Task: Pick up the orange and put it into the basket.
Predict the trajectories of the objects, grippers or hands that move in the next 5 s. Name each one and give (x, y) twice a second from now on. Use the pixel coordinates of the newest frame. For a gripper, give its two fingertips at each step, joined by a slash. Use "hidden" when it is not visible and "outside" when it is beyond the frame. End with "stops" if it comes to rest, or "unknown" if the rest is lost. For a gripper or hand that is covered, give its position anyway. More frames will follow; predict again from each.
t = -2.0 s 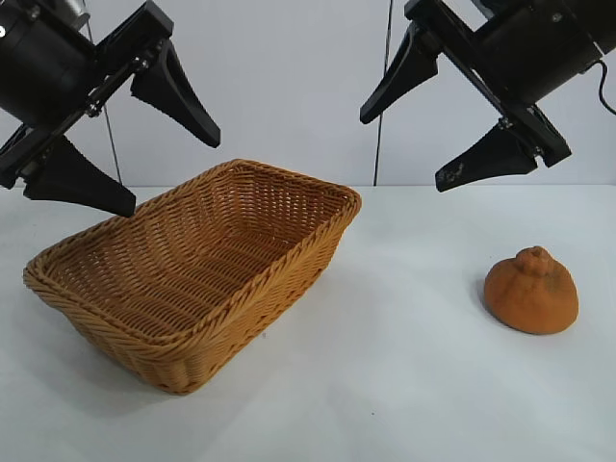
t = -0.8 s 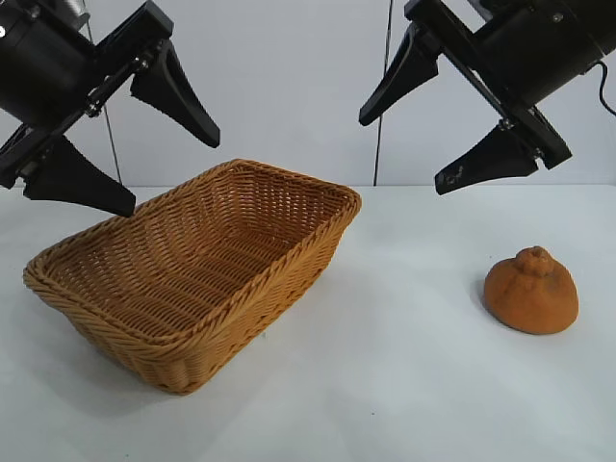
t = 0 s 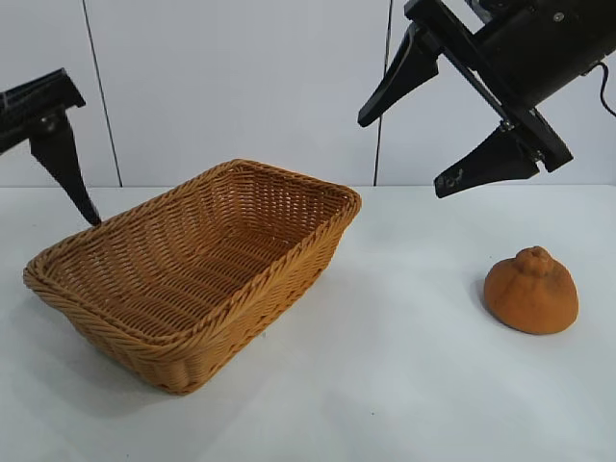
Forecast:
wicker basket: (192, 273) (192, 273) (192, 273) (197, 270) (218, 245) (245, 228) (262, 244) (277, 283) stops
left gripper: (98, 224)/(0, 303) (113, 227)/(6, 319) (139, 295)/(51, 374) (97, 312)/(85, 340) (96, 259)/(79, 277) (118, 226)/(84, 219) (134, 239)/(99, 233) (152, 287)/(119, 278) (149, 213)/(86, 214) (121, 147)/(33, 152) outside

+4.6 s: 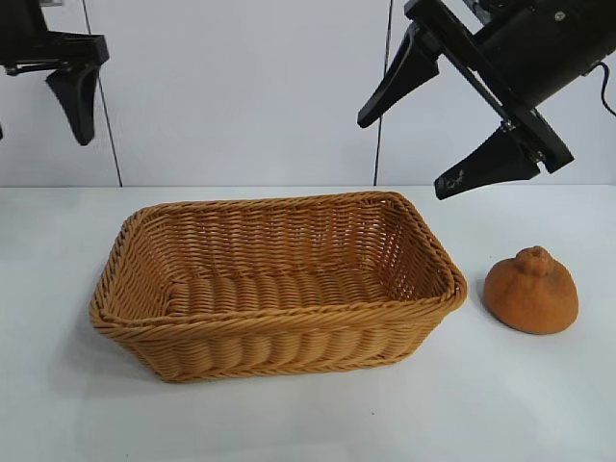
orange with knobbed top: (530, 292) (530, 292) (530, 292) (530, 292) (530, 292) (530, 292) (530, 292) (530, 292) (536, 263) (549, 203) (545, 142)
right gripper: (361, 125)/(437, 195) (361, 126)/(438, 196) (362, 127)/(439, 196) (362, 127)/(439, 196) (368, 134)/(447, 198) (426, 151)/(513, 196) (497, 186)/(593, 210) (509, 252)/(603, 275) (515, 265)/(592, 282) (539, 208)/(586, 213) (543, 151)/(566, 146)

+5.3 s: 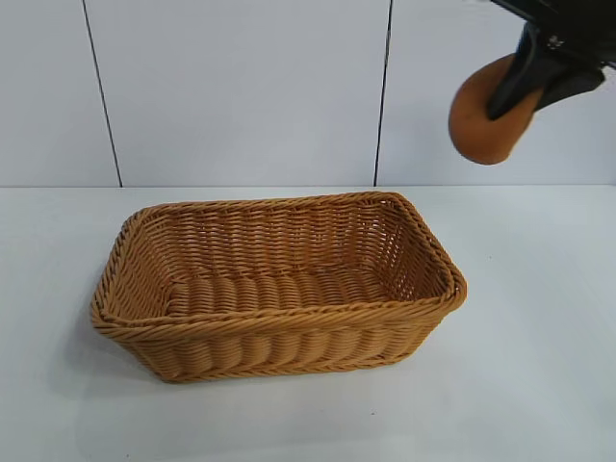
orange with knobbed top: (495, 109) (301, 110) (276, 266) (273, 286) stops
right gripper: (491, 117)/(515, 113) (300, 126)/(325, 119) (275, 279)/(296, 272) (236, 280)/(337, 290) (277, 174)/(380, 171) (394, 127)/(492, 125) (543, 119)/(614, 119) (600, 173)/(614, 178) outside outside outside

